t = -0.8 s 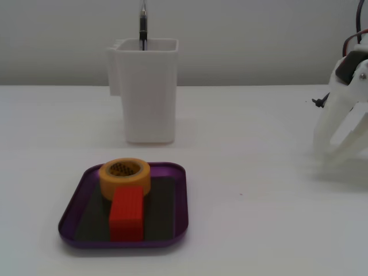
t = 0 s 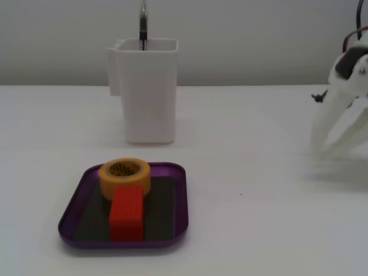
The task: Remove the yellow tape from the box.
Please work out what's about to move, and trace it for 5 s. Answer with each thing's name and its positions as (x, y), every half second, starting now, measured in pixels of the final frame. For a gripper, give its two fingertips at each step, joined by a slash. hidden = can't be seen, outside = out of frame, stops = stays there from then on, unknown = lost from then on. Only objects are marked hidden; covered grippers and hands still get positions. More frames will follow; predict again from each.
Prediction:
yellow tape roll: (125, 180) (125, 180) (125, 180) (125, 180) (125, 180) (126, 180) (127, 180) (143, 178) (113, 90) (165, 76) (233, 96)
white robot gripper: (314, 154)/(323, 160) (300, 56)/(306, 70) (214, 101)/(241, 108) (149, 145)/(189, 146) (128, 167)/(168, 167) (129, 164)/(168, 167) (132, 175)/(173, 181) (149, 176)/(174, 184) (122, 89)/(138, 109) (172, 75)/(189, 94) (239, 95)/(258, 109)

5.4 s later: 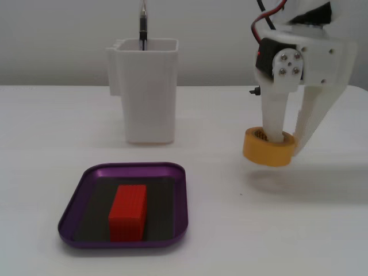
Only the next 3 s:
yellow tape roll: (269, 147) (282, 165) (284, 168) (281, 171) stops
white robot gripper: (275, 146)/(294, 156) (288, 163)/(307, 171) (281, 155)/(305, 160) (270, 100)/(302, 109) (284, 54)/(310, 76) (296, 100)/(314, 116) (309, 147)/(319, 156)

